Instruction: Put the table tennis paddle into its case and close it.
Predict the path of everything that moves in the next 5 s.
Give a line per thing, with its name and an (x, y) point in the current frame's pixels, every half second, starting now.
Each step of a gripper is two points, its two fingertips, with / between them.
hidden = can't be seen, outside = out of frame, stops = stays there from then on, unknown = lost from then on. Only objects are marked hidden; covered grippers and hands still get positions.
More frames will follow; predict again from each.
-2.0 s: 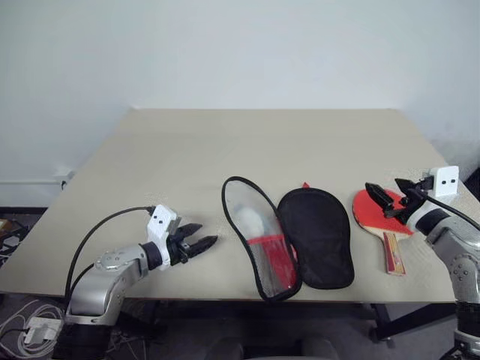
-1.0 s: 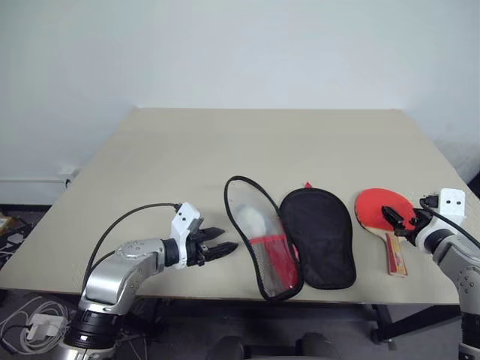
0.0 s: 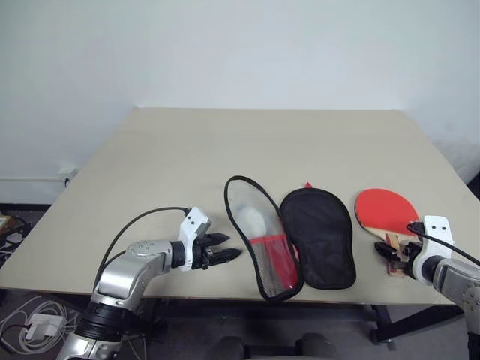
red table tennis paddle: (387, 223) (384, 221) (363, 221) (337, 220) (320, 227) (320, 227) (319, 227) (319, 227) (319, 227) (321, 227) (325, 227)
red and black paddle case: (289, 238) (289, 238) (289, 238) (289, 238) (289, 238) (289, 238) (289, 238) (307, 237) (320, 237) (322, 237) (327, 236)
white and blue plush zipper charm: (251, 221) (251, 221) (251, 221) (251, 221) (251, 221) (251, 221) (251, 221) (254, 218) (256, 216) (260, 216) (264, 218)
left gripper: (242, 250)/(230, 237) (241, 250)/(229, 237) (245, 249)/(234, 235) (250, 247)/(240, 233) (254, 247)/(243, 232) (255, 250)/(245, 235) (257, 254)/(247, 238) (288, 250)/(277, 231) (309, 254)/(299, 242) (312, 259)/(307, 254) (326, 255)/(323, 250)
right gripper: (375, 244)/(405, 238) (383, 243)/(401, 239) (364, 244)/(381, 240) (341, 246)/(357, 240) (329, 247)/(346, 240) (336, 222)/(358, 215) (343, 197)/(371, 189) (365, 169)/(392, 173) (365, 167)/(392, 175) (351, 179)/(379, 184) (355, 178)/(384, 184)

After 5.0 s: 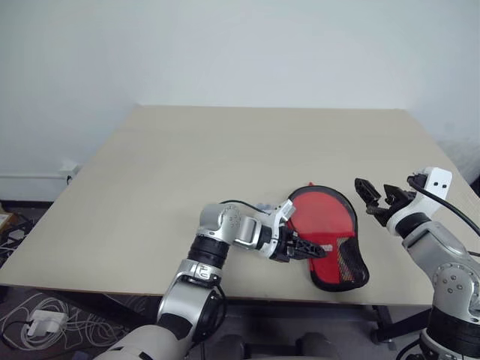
red table tennis paddle: (325, 227) (328, 226) (326, 226) (312, 240) (324, 261) (324, 259) (319, 256) stops
red and black paddle case: (327, 236) (332, 237) (331, 237) (315, 253) (328, 276) (327, 275) (323, 273) (318, 274) stops
white and blue plush zipper charm: (264, 218) (268, 218) (266, 218) (255, 227) (263, 237) (260, 237) (258, 236) (252, 231) (253, 228) (251, 228) (247, 228)
left gripper: (326, 255)/(323, 250) (324, 259)/(320, 254) (320, 259)/(317, 254) (295, 273)/(293, 268) (308, 303)/(305, 297) (308, 299)/(305, 294) (303, 293)/(300, 288) (300, 281)/(296, 277) (280, 256)/(275, 248) (263, 236)/(251, 213) (254, 236)/(244, 210)
right gripper: (355, 178)/(384, 184) (359, 185)/(386, 193) (360, 186)/(388, 195) (358, 187)/(386, 195) (356, 189)/(385, 196) (351, 193)/(380, 197) (344, 196)/(373, 200) (341, 199)/(370, 201) (302, 224)/(329, 216) (293, 236)/(316, 224) (287, 234)/(310, 222)

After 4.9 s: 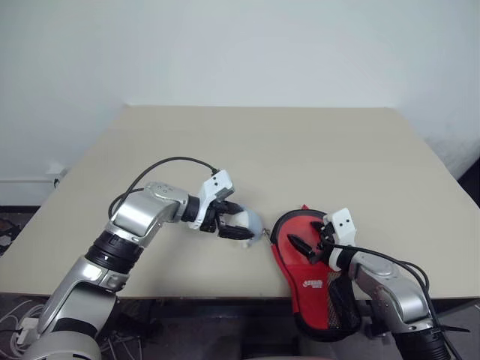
white and blue plush zipper charm: (245, 227) (253, 231) (256, 233) (260, 216) (273, 201) (301, 196) (311, 202) (311, 209) (311, 216) stops
left gripper: (254, 236)/(244, 209) (253, 238)/(244, 215) (258, 242)/(249, 227) (260, 221)/(253, 210) (274, 206)/(267, 196) (302, 202)/(295, 193) (305, 210)/(298, 197) (291, 215)/(285, 198) (277, 220)/(272, 199) (290, 245)/(283, 220) (320, 260)/(310, 231)
right gripper: (287, 234)/(311, 222) (287, 234)/(309, 222) (287, 236)/(309, 222) (288, 237)/(310, 223) (290, 238)/(313, 225) (291, 238)/(313, 225) (297, 239)/(319, 225) (306, 237)/(329, 226) (316, 236)/(339, 227) (322, 223)/(344, 217) (320, 208)/(338, 206)

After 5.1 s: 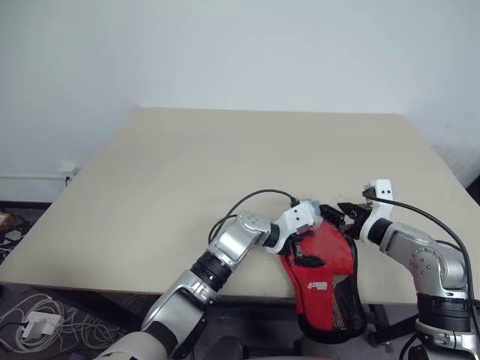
red table tennis paddle: (319, 259) (319, 259) (319, 259) (319, 259) (321, 260) (323, 261) stops
red and black paddle case: (321, 276) (320, 276) (320, 276) (320, 276) (323, 277) (325, 277) stops
white and blue plush zipper charm: (310, 214) (314, 213) (319, 213) (324, 214) (341, 213) (359, 212) (381, 244) (400, 291) (405, 353) (377, 353) (343, 354)
left gripper: (325, 263)/(315, 233) (322, 263)/(313, 233) (321, 263)/(312, 233) (320, 263)/(312, 233) (323, 265)/(314, 235) (326, 266)/(317, 236) (329, 267)/(319, 237) (332, 268)/(321, 238) (334, 268)/(323, 239) (334, 268)/(323, 239) (330, 266)/(319, 238)
right gripper: (319, 205)/(337, 204) (311, 199)/(332, 200) (307, 205)/(327, 205) (314, 216)/(330, 211) (336, 216)/(347, 207) (359, 217)/(364, 204) (384, 249)/(387, 234) (407, 297)/(406, 281) (408, 358)/(404, 343) (383, 358)/(380, 349) (377, 345)/(383, 310)

